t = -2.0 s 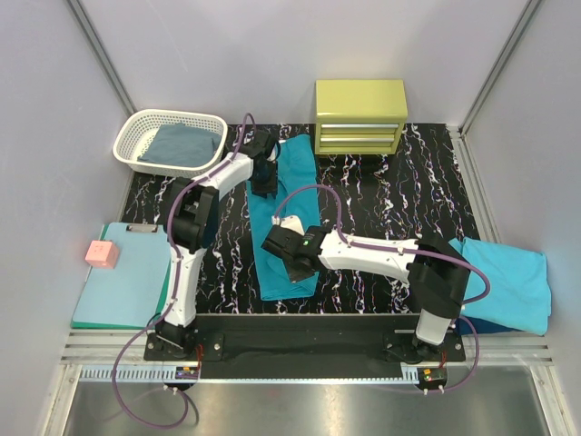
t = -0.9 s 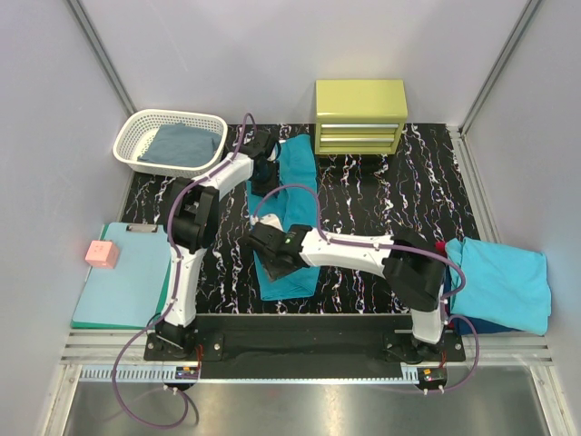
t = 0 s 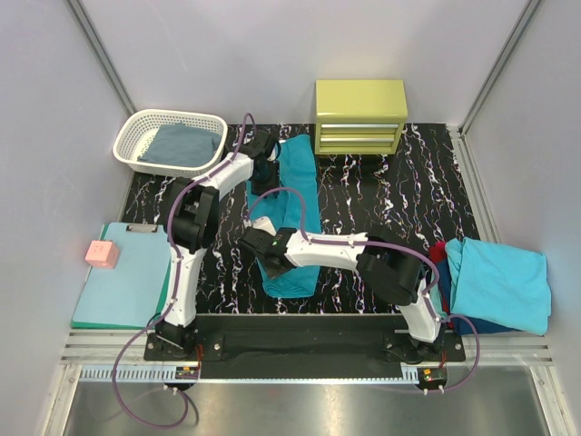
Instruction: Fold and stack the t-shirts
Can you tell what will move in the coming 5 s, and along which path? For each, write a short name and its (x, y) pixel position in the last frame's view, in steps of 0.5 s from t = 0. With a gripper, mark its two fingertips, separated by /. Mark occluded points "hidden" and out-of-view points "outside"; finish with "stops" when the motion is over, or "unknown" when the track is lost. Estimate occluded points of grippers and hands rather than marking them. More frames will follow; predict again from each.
robot's right gripper: (277, 272)/(280, 270) (278, 274)/(287, 269) (276, 271)/(287, 265) (281, 267)/(289, 263) (285, 266)/(285, 266) (295, 268)/(295, 268) (306, 274)/(306, 274) (307, 295)/(307, 295) (287, 283)/(287, 283) (278, 284)/(278, 284) (285, 243)/(302, 238)

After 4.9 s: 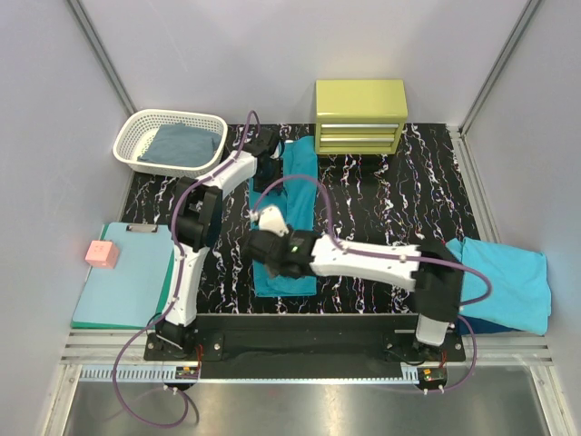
robot's left gripper: (267, 194)/(279, 193) (267, 194)/(279, 193) (267, 195)/(279, 195) (267, 196)/(279, 196) (267, 196)/(279, 196) (267, 195)/(279, 195) (249, 216)/(277, 216) (258, 265)/(288, 268) (251, 284)/(281, 285) (252, 272)/(282, 271) (247, 281)/(271, 281)
robot's right gripper: (276, 264)/(292, 255) (310, 257)/(316, 255) (309, 265)/(313, 264) (310, 284)/(313, 283) (323, 297)/(325, 296) (308, 270)/(317, 268) (316, 271)/(325, 269) (325, 274)/(334, 273) (328, 286)/(337, 285) (314, 242)/(324, 241) (297, 193)/(306, 193)

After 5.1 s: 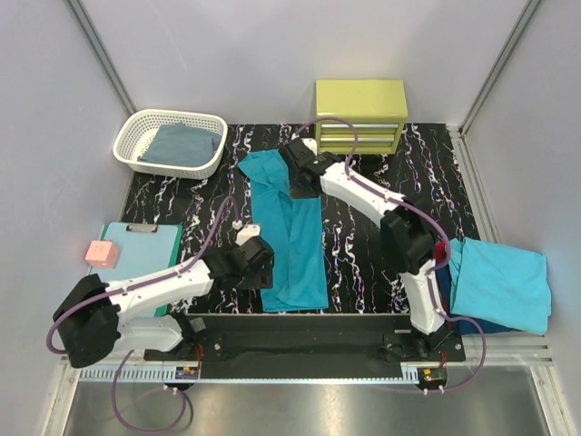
robot's left gripper: (246, 280)/(269, 280) (239, 268)/(262, 266) (237, 271)/(261, 270) (236, 271)/(260, 270) (237, 273)/(261, 272) (237, 273)/(261, 272) (241, 275)/(264, 275) (257, 288)/(279, 292) (261, 290)/(282, 294) stops
robot's right gripper: (296, 196)/(306, 196) (298, 196)/(307, 195) (291, 189)/(301, 189) (288, 205)/(296, 203) (294, 203)/(294, 203) (286, 192)/(286, 192) (285, 192)/(286, 192) (288, 194)/(294, 194) (294, 193)/(294, 193) (289, 189)/(289, 189) (279, 191)/(279, 191)

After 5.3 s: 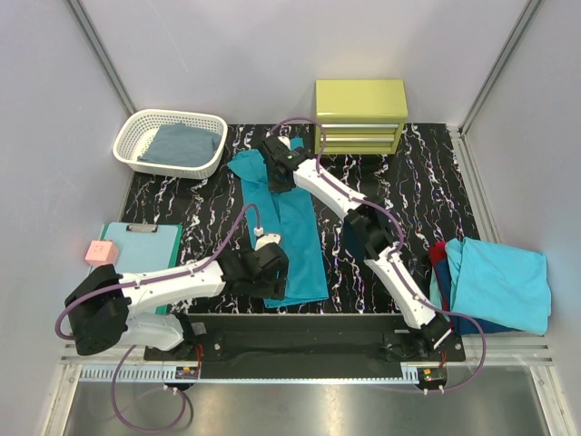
robot's left gripper: (261, 290)/(283, 294) (259, 275)/(282, 278) (258, 195)/(277, 192) (274, 176)/(281, 175) (266, 178)/(273, 177) (272, 176)/(278, 175) (277, 175)/(284, 173) (254, 174)/(281, 170) (265, 259)/(295, 262) (255, 285)/(286, 286) (251, 296)/(280, 297)
robot's right gripper: (275, 192)/(279, 192) (293, 172)/(311, 171) (318, 225)/(328, 224) (311, 235)/(311, 235) (313, 249)/(313, 249) (313, 255)/(313, 255) (310, 262)/(310, 262) (308, 256)/(320, 254) (320, 288)/(332, 286) (313, 302)/(325, 300) (316, 306)/(326, 304)

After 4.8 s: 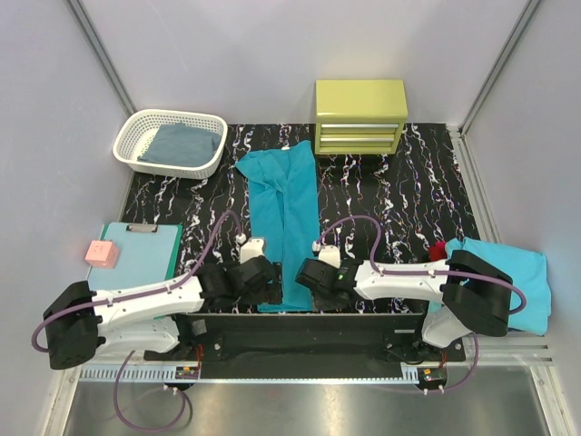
teal t-shirt: (283, 225) (283, 225) (283, 225) (283, 225) (283, 225) (283, 225) (283, 225) (282, 224) (282, 217) (282, 204) (282, 198)
robot's left gripper: (251, 293)/(281, 294) (254, 302)/(281, 302) (259, 312)/(280, 312) (246, 311)/(270, 310) (247, 309)/(263, 308) (264, 304)/(267, 304) (262, 306)/(262, 306) (265, 296)/(265, 296) (263, 284)/(264, 284) (257, 252)/(258, 252) (255, 216)/(256, 216)
robot's right gripper: (316, 306)/(328, 304) (316, 305)/(325, 304) (316, 305)/(323, 304) (315, 305)/(322, 304) (314, 304)/(320, 304) (315, 304)/(318, 304) (319, 304)/(319, 304) (315, 291)/(315, 291) (314, 275)/(314, 275) (320, 235)/(320, 235) (313, 204)/(313, 204)

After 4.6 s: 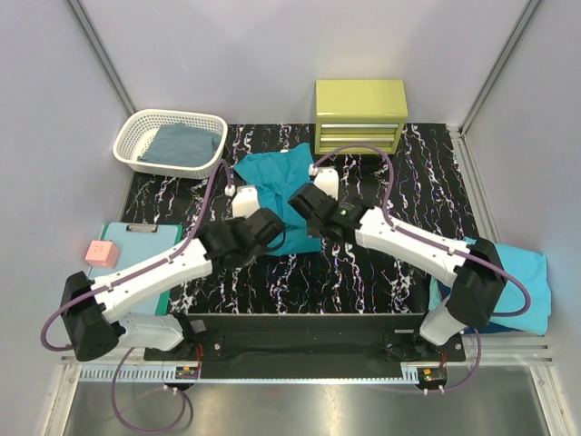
teal t-shirt: (282, 201) (282, 197) (282, 194) (282, 193) (282, 193) (282, 193) (282, 193) (283, 195) (282, 212) (279, 240) (279, 254)
robot's left gripper: (255, 241)/(257, 241) (253, 208)/(254, 208) (253, 193)/(254, 193) (247, 196)/(260, 194) (249, 193)/(269, 190) (260, 230)/(274, 229) (259, 224)/(273, 222) (261, 228)/(272, 226) (265, 242)/(272, 241) (262, 286)/(268, 286) (246, 294)/(265, 295)
robot's right gripper: (318, 225)/(318, 225) (313, 195)/(313, 195) (310, 179)/(310, 179) (307, 188)/(318, 187) (313, 183)/(330, 183) (318, 226)/(318, 226) (311, 216)/(312, 216) (303, 220)/(305, 220) (305, 236)/(306, 236) (301, 273)/(302, 273) (297, 286)/(306, 285)

